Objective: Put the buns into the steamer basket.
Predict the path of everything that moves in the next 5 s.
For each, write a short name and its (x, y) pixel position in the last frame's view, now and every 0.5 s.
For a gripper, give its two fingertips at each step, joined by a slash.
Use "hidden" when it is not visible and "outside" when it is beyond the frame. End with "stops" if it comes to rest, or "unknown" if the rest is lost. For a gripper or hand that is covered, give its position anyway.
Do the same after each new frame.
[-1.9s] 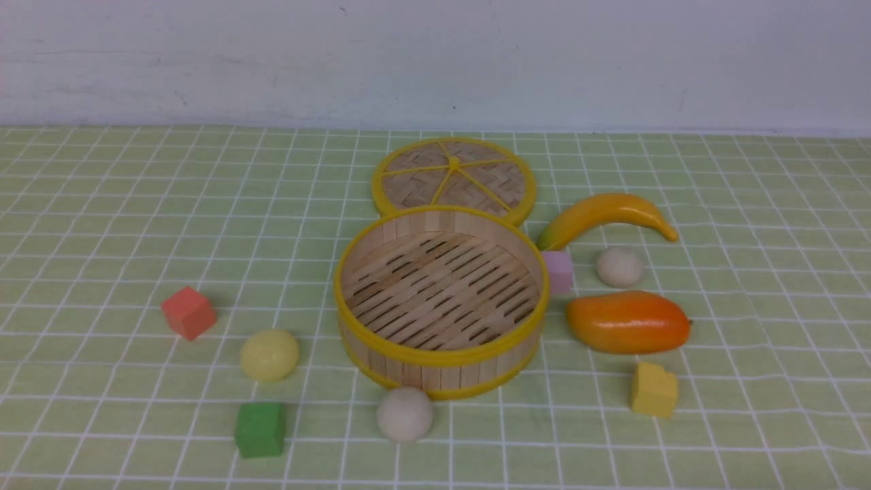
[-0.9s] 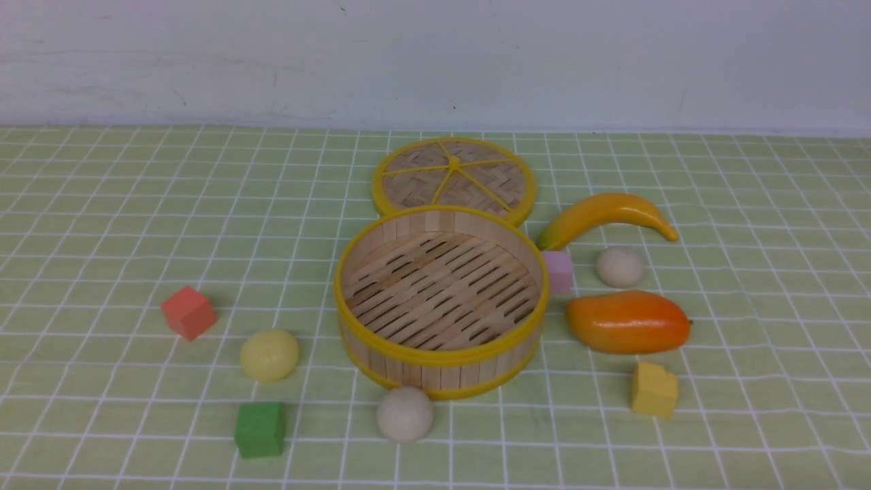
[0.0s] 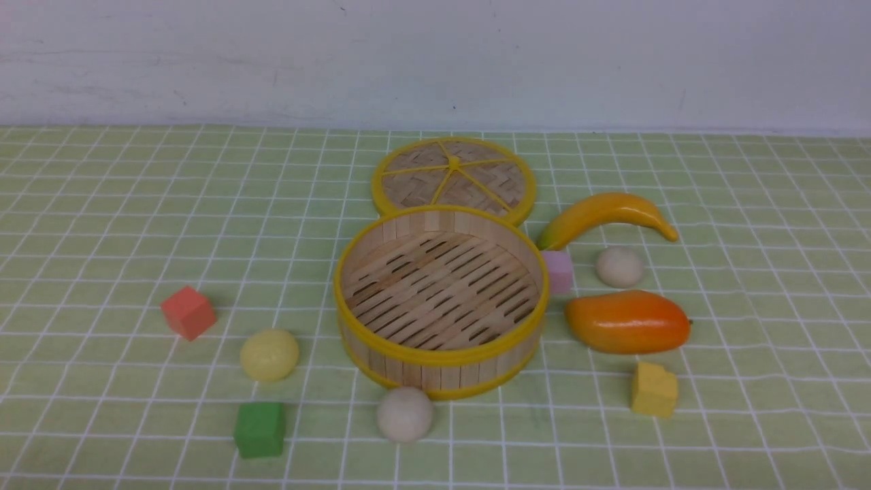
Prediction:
yellow bun: (269, 355) (269, 355) (269, 355) (269, 355) (270, 355) (270, 355) (271, 355) (272, 348) (376, 270) (391, 286) (385, 287)
robot's left gripper: outside outside outside (39, 305)/(80, 300) (215, 328)/(247, 319) (246, 333)/(274, 331) (258, 337)/(283, 336) (271, 340)/(271, 340) (370, 226)/(370, 226) (385, 270)/(395, 269) (326, 268)/(375, 268)
robot's right gripper: outside outside outside outside (793, 440)/(820, 426) (768, 453)/(793, 437) (768, 437)/(793, 421) (767, 434)/(793, 418) stops

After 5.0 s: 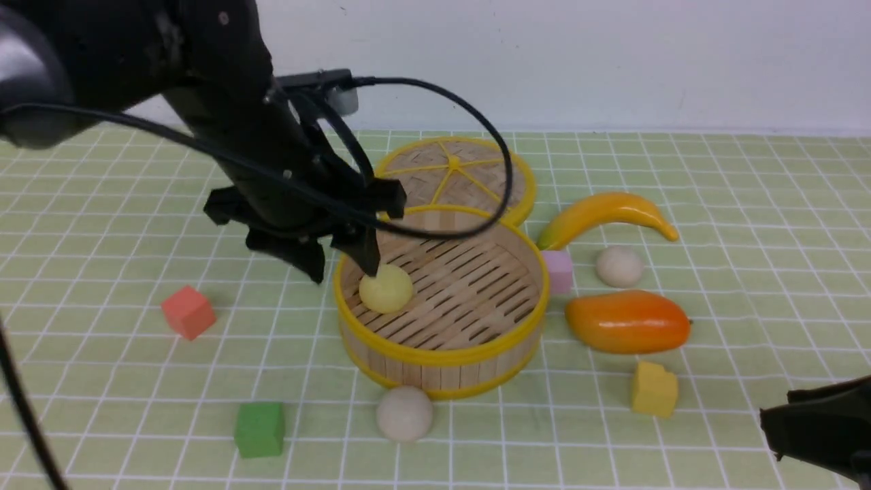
white bun: (404, 414) (404, 414) (404, 416) (431, 323) (450, 317) (450, 327) stops
white bun: (619, 267) (619, 267) (619, 267) (619, 267) (619, 267) (619, 267) (619, 267) (619, 267) (599, 257) (548, 233) (505, 244)
robot's left gripper: (326, 268)/(375, 268) (391, 384)/(439, 391) (406, 400)/(425, 403) (430, 312)/(430, 312) (453, 303)/(459, 304) (390, 234)/(446, 244) (6, 79)/(22, 79) outside outside stops
robot's right gripper: (768, 430)/(794, 414) (768, 430)/(794, 415) (772, 448)/(797, 431) (773, 452)/(798, 435) (774, 425)/(800, 409) (752, 249)/(789, 242) (644, 181)/(686, 178) (631, 241)/(667, 243) (614, 249)/(642, 252) (618, 219)/(621, 220) (492, 233)/(496, 234)

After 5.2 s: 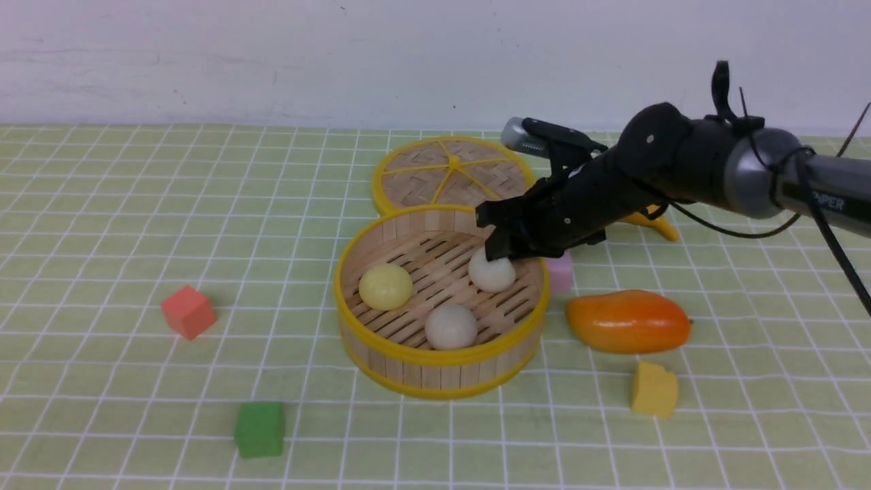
robot's left gripper: outside outside (52, 485)/(55, 484) outside outside outside outside stops
robot's right gripper: (487, 251)/(500, 252) (605, 219)/(652, 213) (830, 321)/(830, 321) outside outside outside outside outside outside outside outside

